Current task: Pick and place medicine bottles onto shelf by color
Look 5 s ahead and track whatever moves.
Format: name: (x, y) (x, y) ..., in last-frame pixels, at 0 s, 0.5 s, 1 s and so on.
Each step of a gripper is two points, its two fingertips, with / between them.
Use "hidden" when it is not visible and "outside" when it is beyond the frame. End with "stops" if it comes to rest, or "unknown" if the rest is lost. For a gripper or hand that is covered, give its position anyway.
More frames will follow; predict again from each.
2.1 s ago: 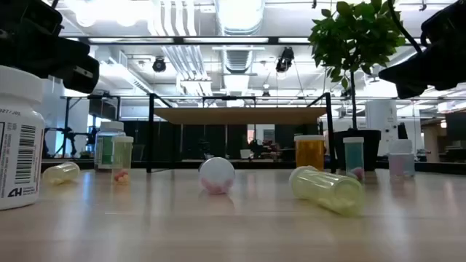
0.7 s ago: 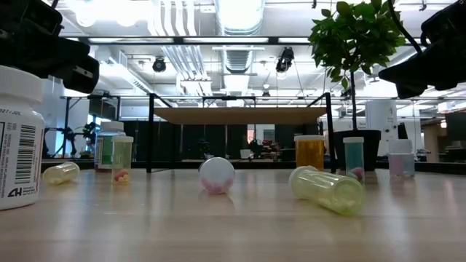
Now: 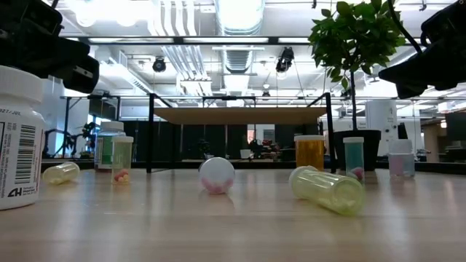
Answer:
green-labeled medicine bottle: (110, 146) (110, 146) (110, 146) (110, 146) (110, 146) (110, 146) (110, 146) (110, 146) (110, 146) (111, 146) (120, 127)
robot's left gripper: (86, 64)/(86, 64) (86, 64)/(86, 64) (86, 64)/(86, 64) (88, 59)/(88, 59) (120, 15)/(120, 15) (119, 51)/(121, 51) (114, 91)/(130, 87) (107, 119)/(123, 119) (106, 127)/(123, 128) (106, 133)/(122, 134) (109, 127)/(122, 127)

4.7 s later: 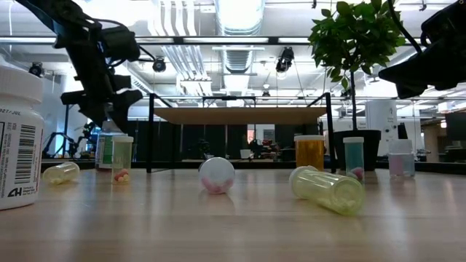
green-labeled medicine bottle: (111, 146) (126, 114) (154, 73) (183, 75) (189, 82) (189, 87) (189, 93) stops
robot's left gripper: (108, 133)/(121, 134) (120, 105)/(133, 104) (147, 53)/(158, 51) (183, 65)/(193, 63) (185, 76)/(195, 74) (186, 83)/(196, 81) (186, 83)/(196, 81) (185, 82)/(197, 81) (176, 65)/(188, 62) (159, 62)/(170, 57) (137, 77)/(144, 65)

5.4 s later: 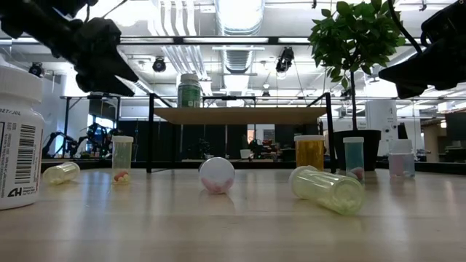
robot's left gripper: (133, 96)/(136, 83) (135, 120)/(135, 111) (136, 119)/(135, 111) (143, 114)/(145, 105) (145, 118)/(147, 110) (148, 112)/(150, 103) (150, 103)/(150, 92) (152, 89)/(152, 77) (156, 77)/(155, 63) (158, 69)/(157, 50) (159, 62)/(158, 42)
robot's right gripper: (382, 86)/(382, 86) (382, 86)/(382, 86) (382, 86)/(382, 86) (382, 86)/(382, 86) (382, 86)/(382, 86) (382, 86)/(382, 86) (382, 86)/(382, 86) (382, 86)/(382, 86) (382, 86)/(382, 86) (382, 86)/(382, 86) (379, 76)/(379, 76)

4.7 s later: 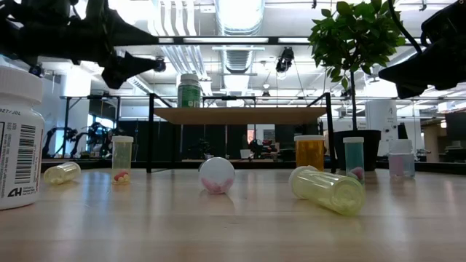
clear bottle with pink label: (401, 159) (401, 159) (401, 159) (401, 159) (401, 159) (401, 159) (401, 159) (401, 159) (401, 159) (401, 159) (417, 158)
robot's left gripper: (159, 62)/(158, 42) (159, 70)/(161, 52) (168, 75)/(171, 60) (166, 62)/(168, 46) (161, 54)/(163, 37) (158, 59)/(162, 44) (161, 70)/(165, 55) stops
robot's right gripper: (382, 86)/(382, 86) (377, 65)/(376, 65) (365, 54)/(365, 54) (356, 48)/(355, 55) (353, 54)/(353, 60) (352, 51)/(353, 59) (349, 54)/(349, 63) (346, 54)/(349, 65) (362, 83)/(371, 91) (382, 124)/(394, 125) (385, 133)/(396, 134)

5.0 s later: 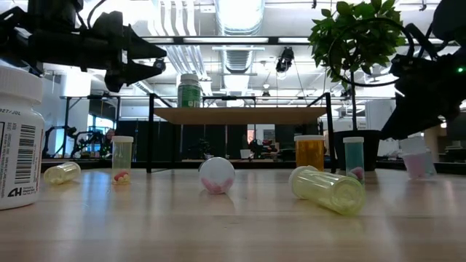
clear bottle with pink label: (417, 158) (431, 159) (431, 159) (433, 159) (427, 149) (391, 113) (335, 74) (287, 57) (254, 53) (231, 59) (224, 65)
robot's left gripper: (161, 70)/(165, 55) (161, 71)/(165, 56) (161, 71)/(165, 55) (161, 71)/(166, 56) (161, 71)/(166, 56) (161, 71)/(166, 56) (163, 70)/(166, 54) (163, 74)/(165, 58) (164, 73)/(165, 58) (173, 58)/(175, 44) (202, 66)/(206, 54)
robot's right gripper: (385, 133)/(396, 134) (392, 126)/(400, 129) (414, 128)/(421, 131) (428, 143)/(434, 142) (429, 137)/(431, 138) (386, 91)/(388, 94) (328, 53)/(331, 59) (284, 43)/(287, 52) (253, 37)/(255, 44) (227, 46)/(229, 53) (225, 50)/(227, 57)

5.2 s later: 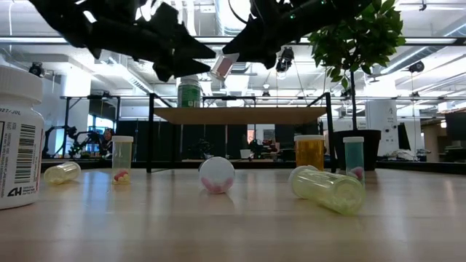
clear bottle with pink label: (224, 65) (224, 67) (222, 88) (184, 140) (162, 162) (165, 163) (167, 164) (173, 164) (180, 164) stops
robot's left gripper: (210, 69)/(214, 57) (223, 70)/(227, 59) (224, 69)/(226, 63) (218, 66)/(219, 61) (171, 63)/(172, 57) (155, 112)/(156, 108) (161, 139)/(163, 139) (168, 103)/(172, 100) (151, 77)/(157, 73) (148, 68)/(153, 64) (149, 69)/(153, 66)
robot's right gripper: (225, 51)/(228, 58) (225, 53)/(228, 60) (225, 52)/(228, 60) (227, 45)/(231, 56) (236, 47)/(239, 57) (238, 53)/(240, 62) (239, 57)/(242, 66) (236, 67)/(241, 75) (225, 91)/(236, 95) (206, 119)/(221, 122) (206, 129)/(222, 134)

